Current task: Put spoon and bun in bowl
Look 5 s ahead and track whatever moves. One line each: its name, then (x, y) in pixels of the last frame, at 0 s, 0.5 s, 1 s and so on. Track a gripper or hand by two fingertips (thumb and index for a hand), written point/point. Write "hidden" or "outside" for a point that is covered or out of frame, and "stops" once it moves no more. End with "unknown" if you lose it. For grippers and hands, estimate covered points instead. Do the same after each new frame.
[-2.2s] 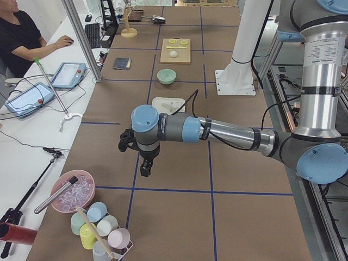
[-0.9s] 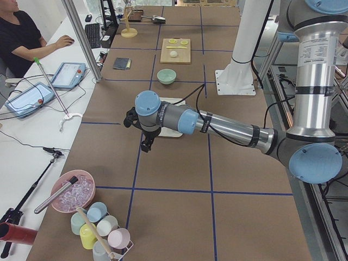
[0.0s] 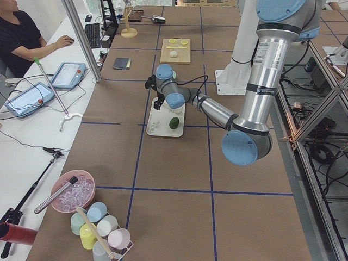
white spoon: (166, 106) (166, 106) (166, 106) (166, 106) (167, 100) (168, 89) (167, 81) (165, 77) (164, 74) hidden hidden
hand on the left: (67, 38)/(74, 40) (67, 38)/(74, 40) (67, 38)/(73, 40) (67, 38)/(73, 40) (67, 38)/(73, 40) (67, 38)/(73, 40) (67, 38)/(73, 40) (67, 38)/(73, 40) (62, 36)/(68, 38) (52, 34)/(57, 35) (43, 44)/(48, 44)
robot's left gripper: (159, 107)/(168, 98) (164, 108)/(172, 100) (164, 110)/(172, 103) (165, 111)/(172, 104) (168, 109)/(170, 107) (167, 95)/(167, 94) (162, 71)/(162, 70) (161, 71)/(162, 69) (159, 75)/(164, 68) (153, 85)/(161, 77) (145, 98)/(154, 89)
robot's right gripper: (177, 4)/(176, 2) (177, 7)/(177, 4) (178, 9)/(177, 6) (178, 9)/(178, 6) (178, 9)/(177, 6) (178, 9)/(177, 6) (178, 9)/(177, 6) (177, 9)/(177, 6) (175, 11)/(174, 9) (169, 22)/(169, 19) (171, 42)/(171, 36)

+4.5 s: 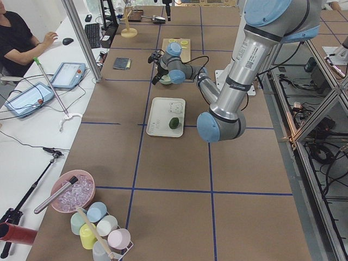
hand on the left: (52, 33)/(57, 34) (43, 43)/(49, 44) (34, 53)/(40, 54) (32, 57)/(38, 57) (32, 57)/(38, 57) (32, 57)/(38, 57) (32, 57)/(38, 57) (32, 57)/(37, 57) stops
robot's left gripper: (154, 84)/(161, 76) (145, 98)/(154, 89) (145, 100)/(153, 91) (145, 100)/(153, 91) (145, 100)/(154, 90) (145, 100)/(154, 90) (145, 100)/(154, 90) (145, 99)/(154, 90) (147, 99)/(156, 90) (147, 98)/(156, 89) (148, 102)/(157, 92)
robot's right gripper: (169, 21)/(169, 18) (171, 41)/(171, 35) (169, 53)/(171, 47) (170, 55)/(172, 49) (171, 54)/(173, 49) (173, 54)/(174, 51) (174, 53)/(174, 52) (170, 54)/(170, 54) (162, 64)/(162, 64) (163, 69)/(165, 67) (162, 61)/(166, 57)

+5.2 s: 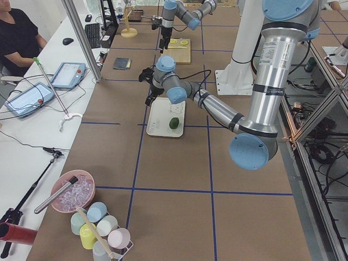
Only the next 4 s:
robot's left gripper: (149, 105)/(158, 95) (143, 118)/(154, 109) (133, 141)/(146, 130) (138, 160)/(149, 146) (146, 164)/(157, 148) (144, 164)/(155, 149) (150, 169)/(161, 153) (153, 174)/(163, 158) (152, 176)/(162, 159)
robot's right gripper: (161, 52)/(165, 48) (160, 28)/(162, 24) (166, 11)/(166, 6) (171, 4)/outside (171, 5)/(170, 0) (171, 5)/(170, 1) (171, 5)/(170, 1) (174, 5)/(173, 1) (178, 5)/(176, 0)

